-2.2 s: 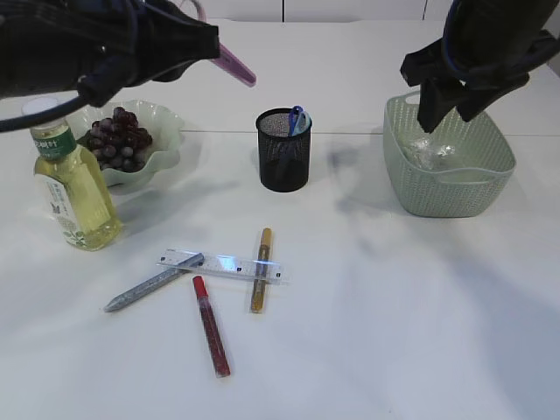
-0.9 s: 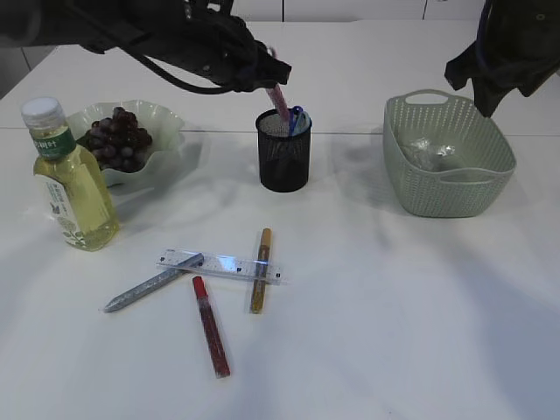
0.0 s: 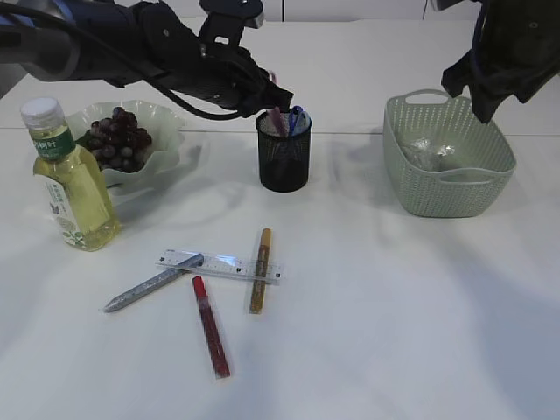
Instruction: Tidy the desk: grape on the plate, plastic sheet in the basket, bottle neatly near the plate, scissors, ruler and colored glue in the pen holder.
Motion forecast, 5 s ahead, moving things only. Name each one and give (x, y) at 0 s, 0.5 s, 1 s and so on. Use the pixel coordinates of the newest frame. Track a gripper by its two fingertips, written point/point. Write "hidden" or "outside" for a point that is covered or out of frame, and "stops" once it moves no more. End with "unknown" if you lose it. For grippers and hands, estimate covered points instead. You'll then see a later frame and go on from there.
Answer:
pink scissors: (275, 110) (275, 109) (275, 118) (278, 122) (279, 124) (281, 130) (283, 139) (285, 145) stops
robot's left gripper: (271, 99)/(274, 100) (271, 97)/(274, 98) (268, 105)/(271, 106) (274, 106)/(277, 107) (274, 111)/(277, 112) (269, 115)/(282, 119) (265, 110)/(283, 115) (227, 120)/(244, 128) (188, 133)/(208, 140) (151, 86)/(175, 91) (32, 121)/(61, 127)
robot's right gripper: (488, 115)/(524, 97) (488, 115)/(524, 97) (488, 115)/(524, 97) (488, 115)/(524, 97) (489, 115)/(525, 97) (489, 115)/(525, 97) (489, 115)/(525, 97) (480, 118)/(516, 102) (447, 128)/(484, 118) (415, 129)/(449, 123) (310, 159)/(337, 142)

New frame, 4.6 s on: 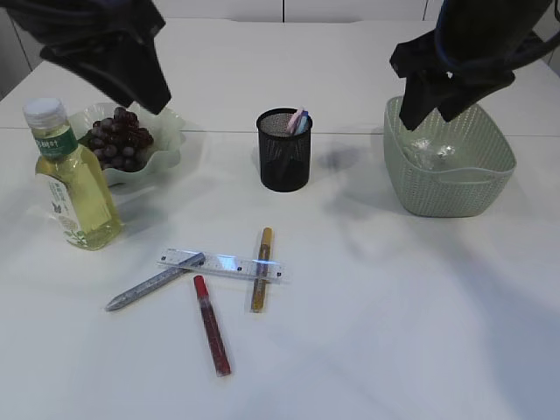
robot's left gripper: (133, 100)/(158, 105) outside/(26, 138) outside outside outside outside outside outside outside outside outside
robot's right gripper: (409, 124)/(442, 117) (290, 175)/(316, 155) (272, 232)/(298, 203) (253, 246)/(270, 212) (226, 243)/(240, 211) (215, 268)/(227, 236) (227, 270)/(236, 237) (227, 270)/(236, 237) (231, 271)/(241, 237) (235, 285)/(245, 250) (235, 285)/(245, 251)

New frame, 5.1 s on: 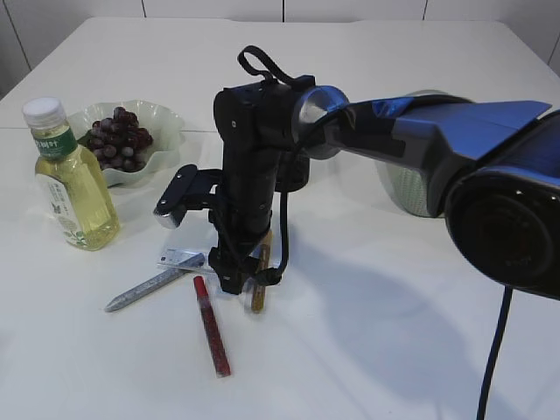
clear plastic ruler: (223, 266) (223, 266) (223, 264) (222, 262) (212, 242) (216, 227) (220, 215) (220, 196) (236, 160) (241, 107) (265, 51)
robot's right gripper: (235, 285)/(245, 251) (231, 282)/(241, 249) (233, 274)/(239, 255) (232, 276)/(238, 259) (217, 255)/(226, 238) (231, 234)/(246, 219) (214, 224)/(231, 211) (220, 208)/(238, 196) (234, 174)/(253, 161) (236, 127)/(256, 110) (283, 39)/(306, 30)

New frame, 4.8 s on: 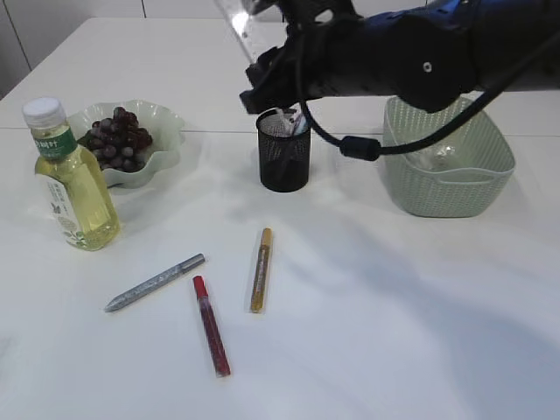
clear plastic ruler: (257, 58) (277, 40) (277, 34) (268, 47) (262, 58) (276, 56) (275, 67) (274, 73) (274, 79) stops
robot's right gripper: (259, 78)/(280, 64) (281, 25)/(305, 17) (268, 46)/(289, 40) (260, 62)/(280, 56) (261, 76)/(280, 70) (271, 75)/(290, 69) (269, 86)/(288, 80) (269, 93)/(287, 87) (269, 96)/(287, 90) stops

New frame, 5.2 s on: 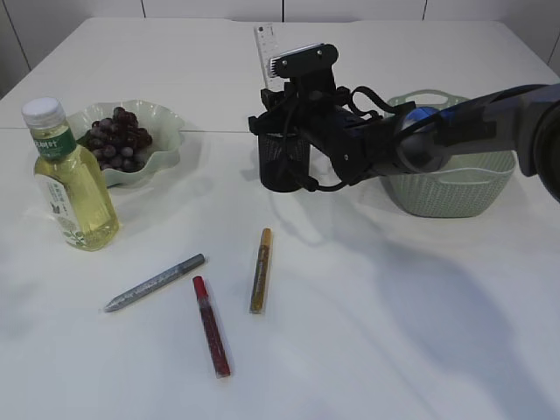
clear plastic ruler: (274, 83) (274, 84) (273, 85) (274, 97) (276, 128) (283, 130) stops
robot's left gripper: outside outside outside outside outside outside outside outside outside (10, 162)/(35, 178) (92, 229)/(109, 244)
robot's right gripper: (269, 98)/(287, 92) (269, 99)/(287, 92) (269, 99)/(288, 93) (269, 100)/(288, 93) (268, 104)/(289, 97) (268, 91)/(290, 84) (274, 59)/(299, 54) (296, 26)/(326, 24) (344, 111)/(375, 107) (346, 119)/(378, 115) (350, 164)/(382, 161)

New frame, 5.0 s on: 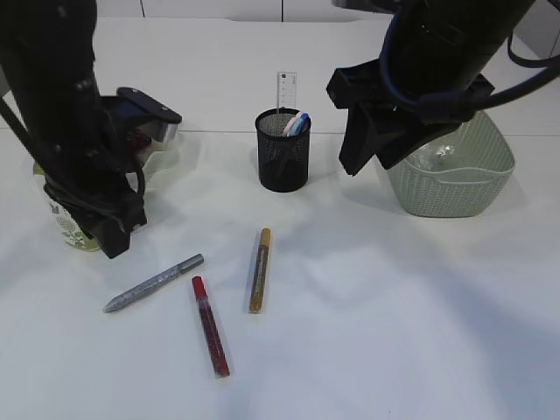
robot's left gripper: (97, 233)/(114, 249) (128, 258)/(141, 274) (145, 263)/(157, 279) (154, 260)/(168, 276) (142, 260)/(157, 274) (145, 271)/(159, 285) (152, 266)/(166, 280) (153, 270)/(166, 282) stops

